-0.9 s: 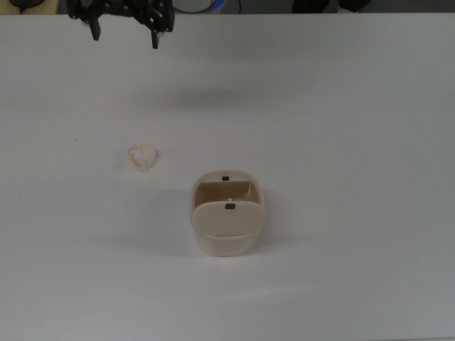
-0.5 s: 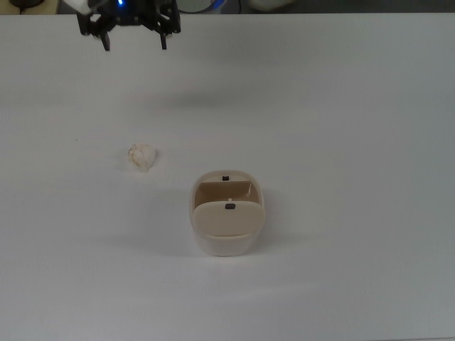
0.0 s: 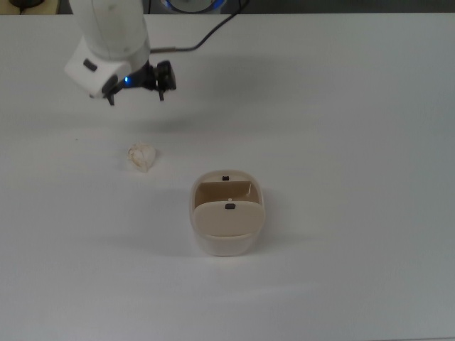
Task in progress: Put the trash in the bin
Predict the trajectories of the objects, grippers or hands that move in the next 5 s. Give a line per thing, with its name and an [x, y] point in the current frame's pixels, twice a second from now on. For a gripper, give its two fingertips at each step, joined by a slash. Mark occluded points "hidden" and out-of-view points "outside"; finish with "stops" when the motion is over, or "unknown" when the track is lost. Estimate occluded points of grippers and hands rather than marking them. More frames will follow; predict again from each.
crumpled white paper ball: [141, 157] [141, 157] [137, 158] [139, 161] [183, 174] [213, 192] [216, 209] stops
gripper: [115, 101]/[161, 97] [113, 137]/[154, 134] [118, 156]/[154, 153] [127, 163]/[147, 161] [169, 171]/[196, 166] [195, 190]/[232, 183] [172, 143]/[222, 137] [140, 70]/[192, 68] [128, 56]/[181, 55] stops

